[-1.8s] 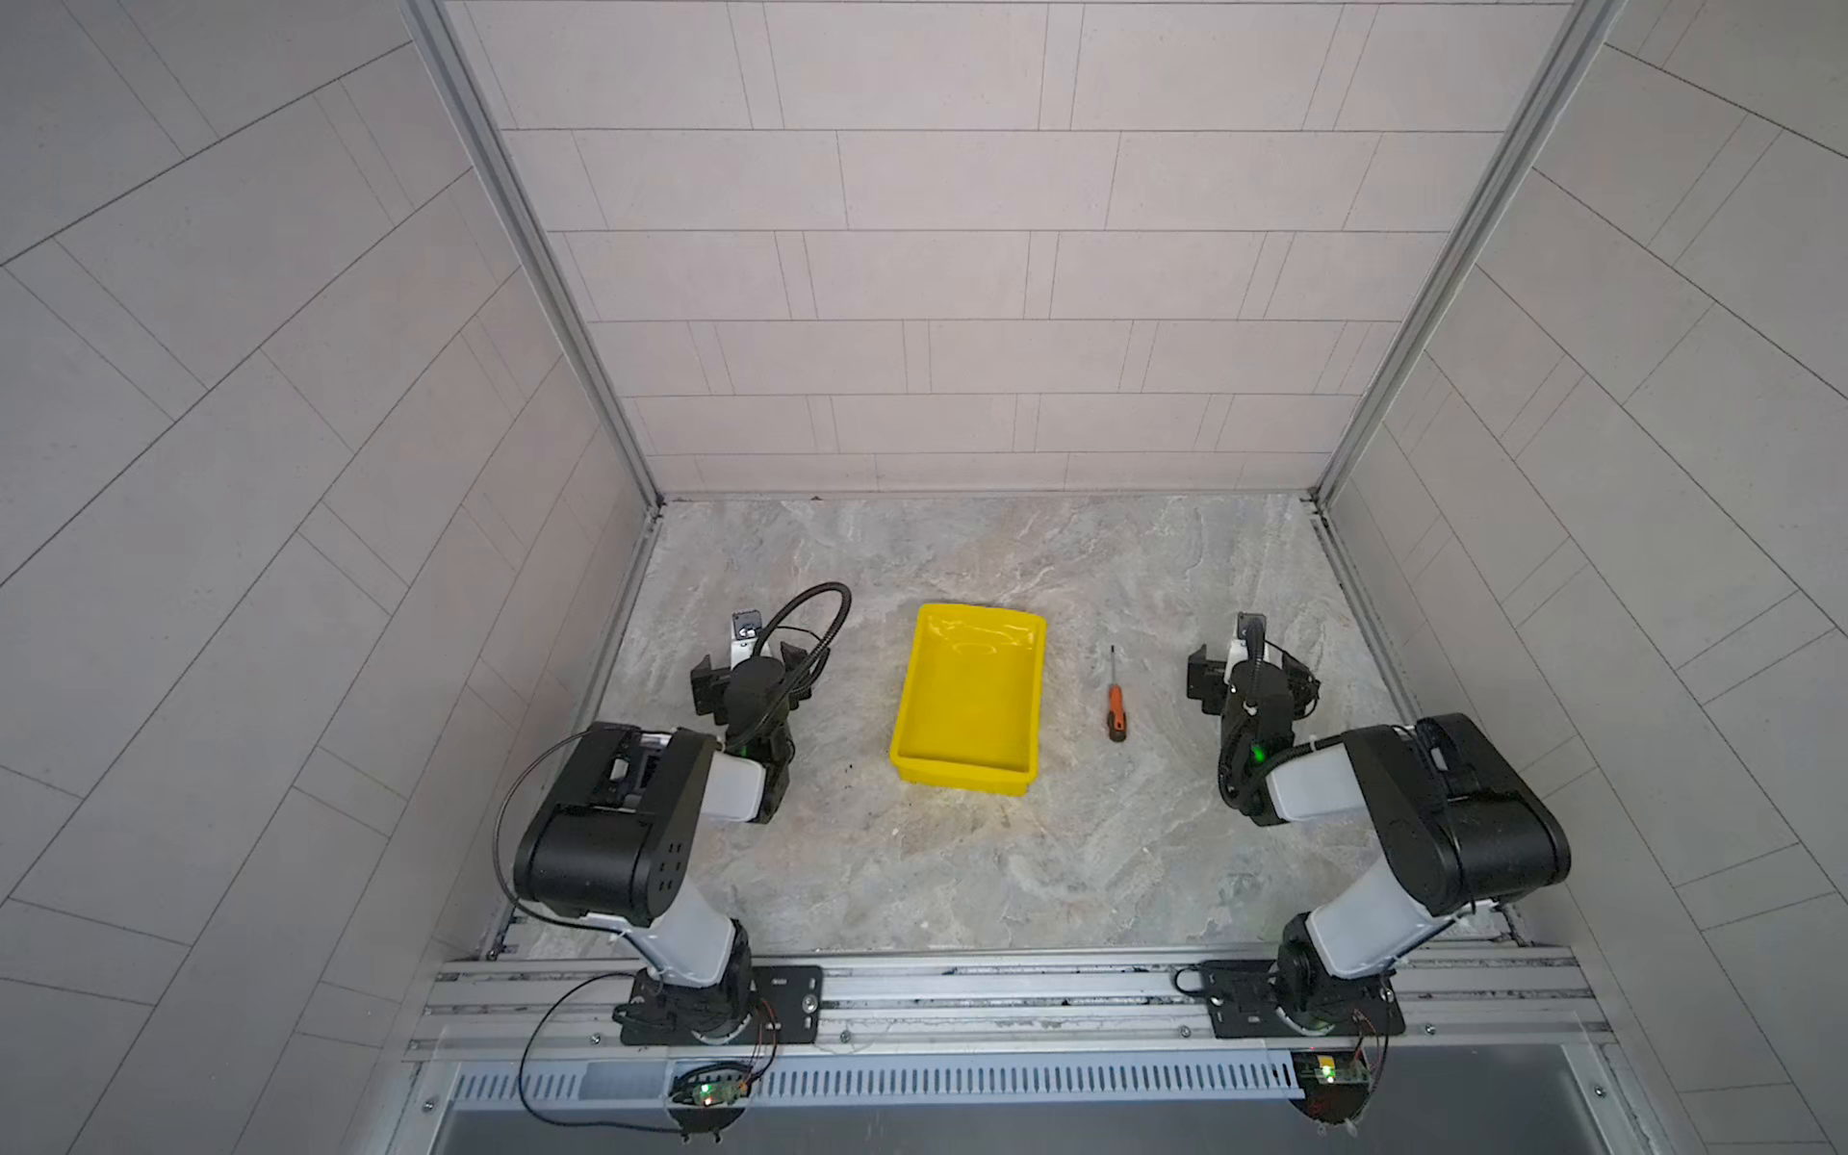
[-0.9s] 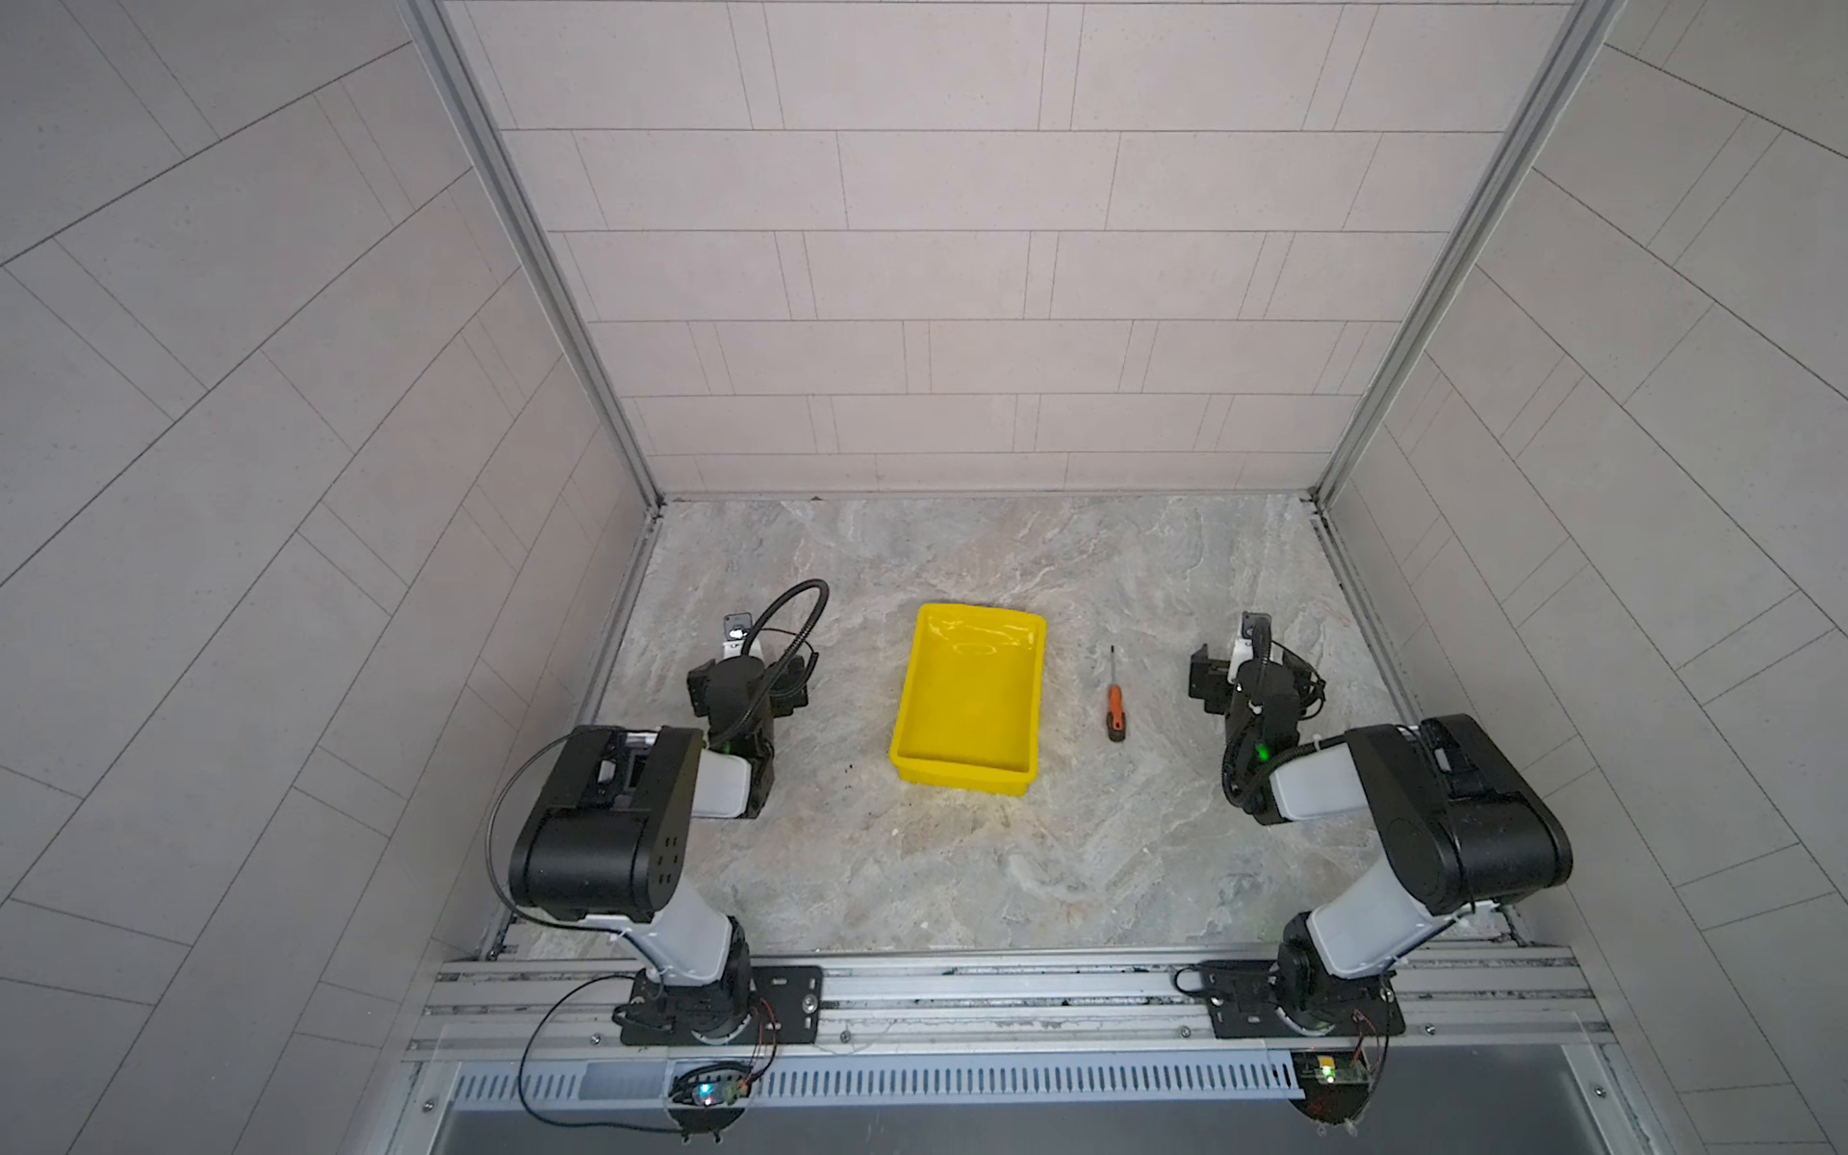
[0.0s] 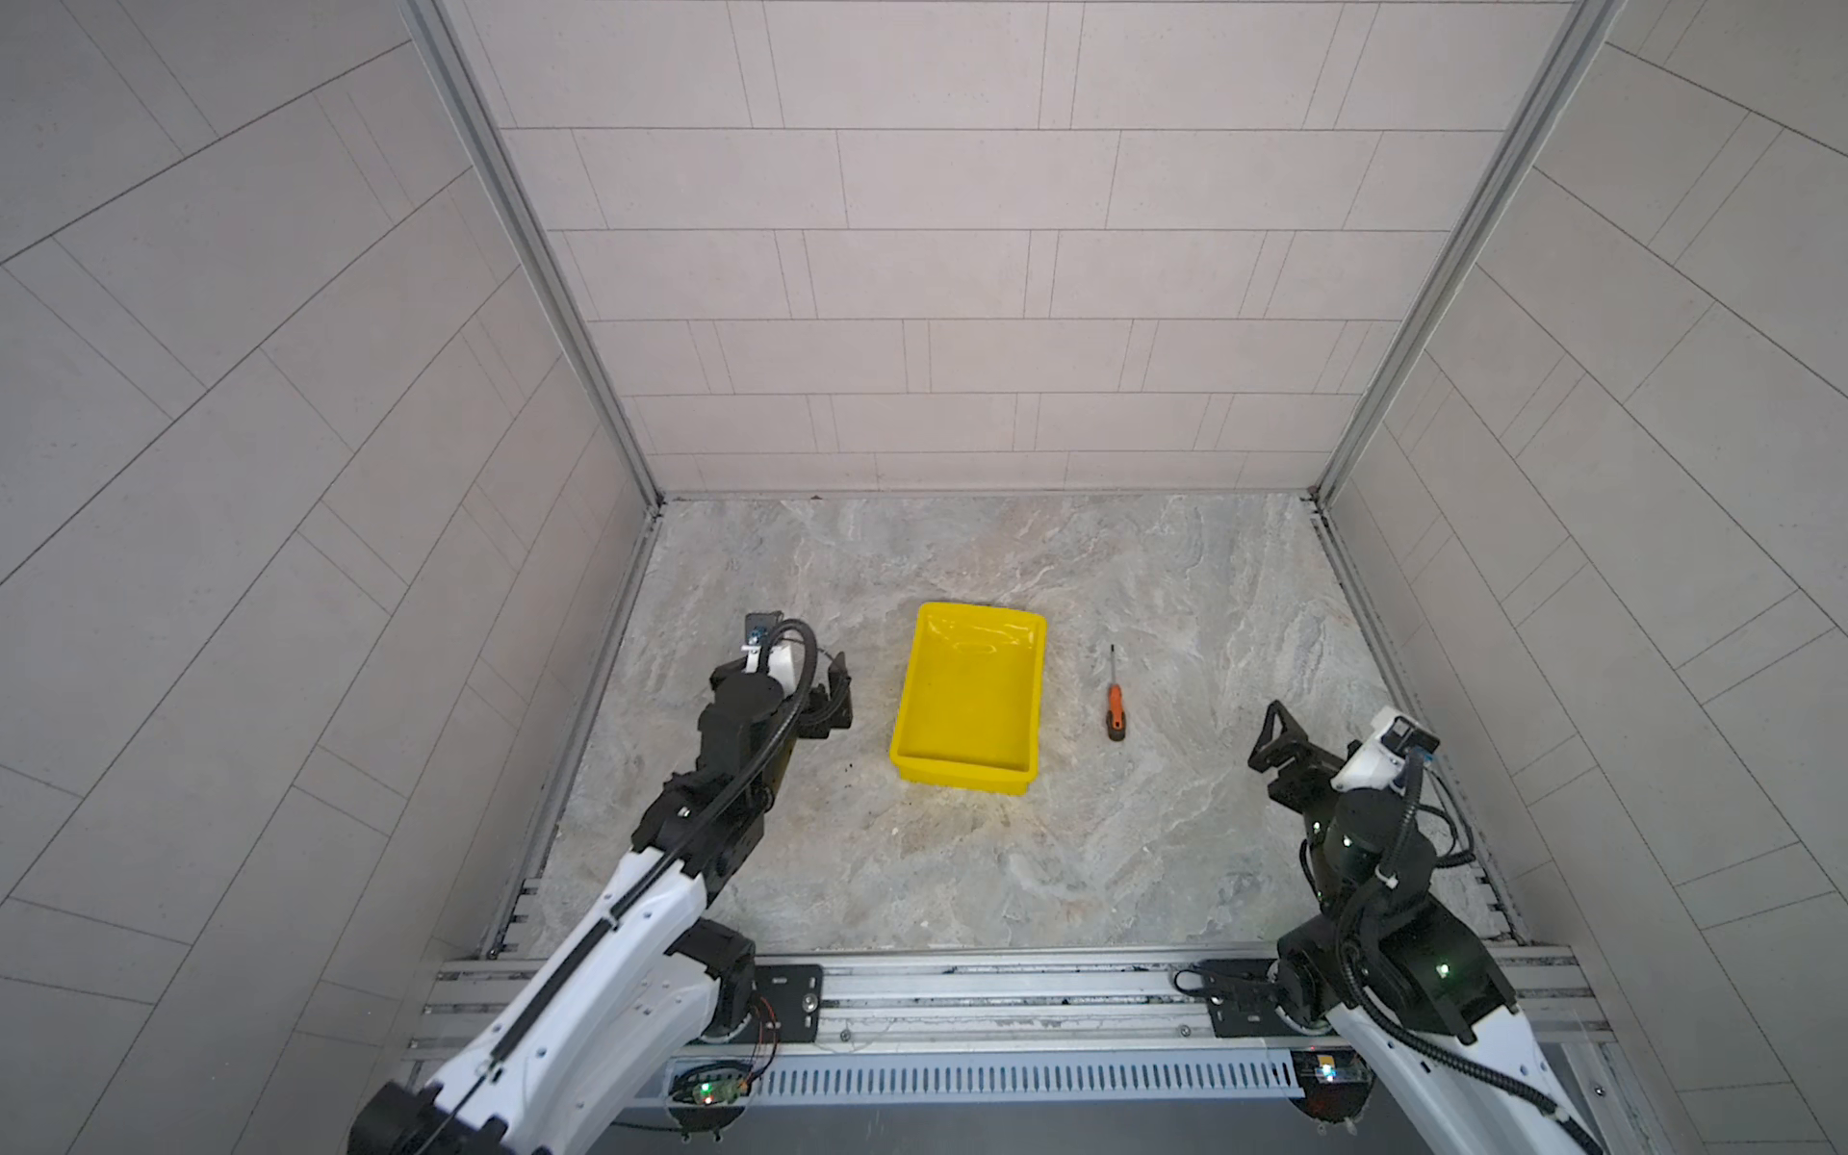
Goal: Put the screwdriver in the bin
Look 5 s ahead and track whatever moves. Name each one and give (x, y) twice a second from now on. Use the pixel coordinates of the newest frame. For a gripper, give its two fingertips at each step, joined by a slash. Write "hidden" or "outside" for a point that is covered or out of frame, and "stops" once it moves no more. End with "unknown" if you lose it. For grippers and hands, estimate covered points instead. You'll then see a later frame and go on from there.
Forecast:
orange-handled screwdriver: (1115, 699) (1115, 699) (1115, 699) (1115, 699) (1115, 699) (1115, 699) (1115, 699) (1108, 696) (1108, 693) (1127, 703) (1074, 687)
left gripper: (725, 664)/(840, 653) (696, 728)/(808, 710) (702, 739)/(806, 702) (687, 762)/(791, 716) (676, 777)/(777, 725) stops
right gripper: (1276, 702)/(1375, 736) (1224, 748)/(1320, 768) (1207, 745)/(1297, 771) (1144, 718)/(1215, 728) (1089, 699)/(1144, 696) (1089, 702)/(1141, 699) (1101, 712)/(1146, 704) (1107, 719)/(1141, 707) (1107, 714)/(1132, 705) (1117, 717)/(1142, 711) (1060, 701)/(1081, 705)

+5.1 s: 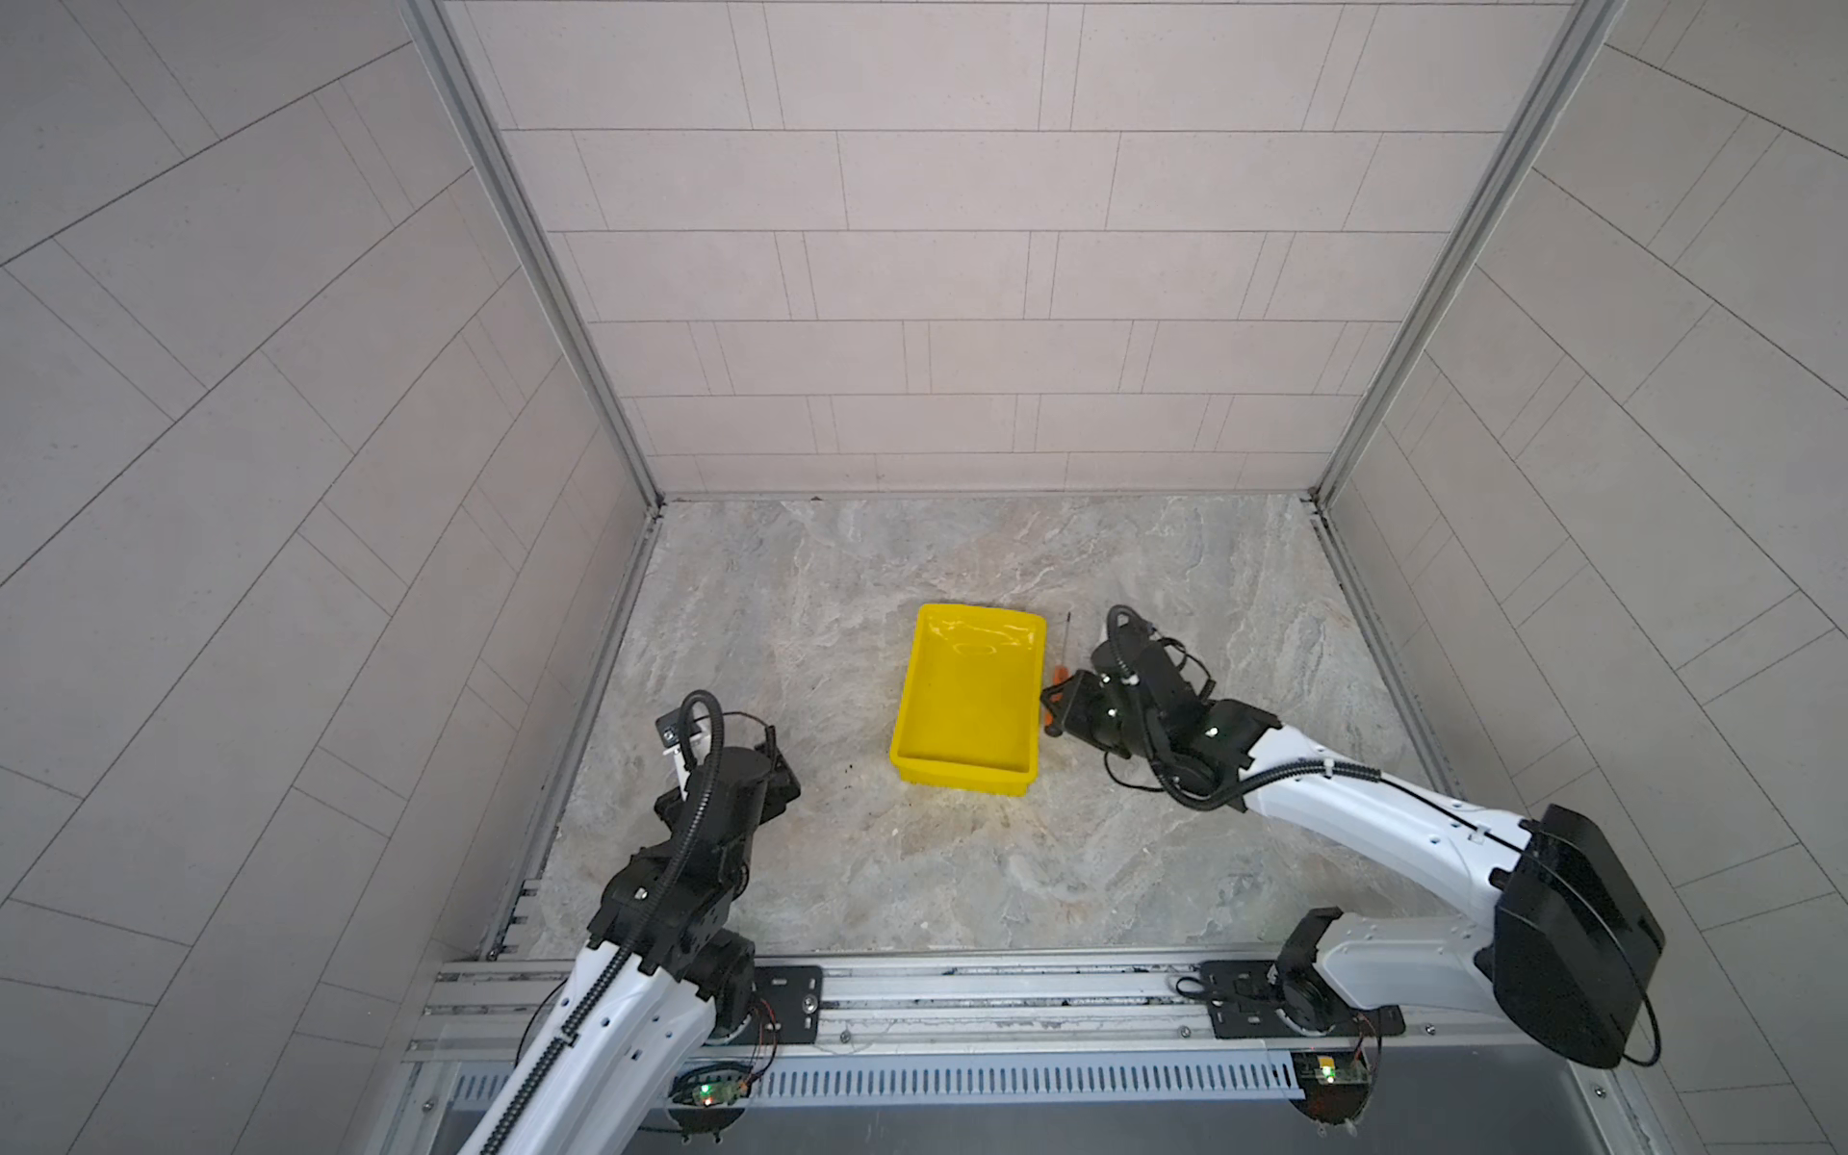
orange-handled screwdriver: (1060, 681) (951, 690) (952, 690) (931, 696) stops
left gripper: (676, 774)/(771, 725) (678, 774)/(774, 725) (681, 774)/(779, 725) (682, 774)/(780, 725) (682, 774)/(780, 725) (682, 774)/(782, 725) (684, 774)/(785, 723) (686, 772)/(788, 722) (687, 771)/(790, 720) (706, 720)/(817, 664) (711, 680)/(828, 648)
right gripper: (1045, 696)/(1066, 702) (937, 704)/(957, 710) (938, 702)/(958, 708) (922, 699)/(951, 713) (1039, 672)/(1108, 682) (1163, 656)/(1258, 667) (1187, 660)/(1281, 659) (1205, 651)/(1295, 660) stops

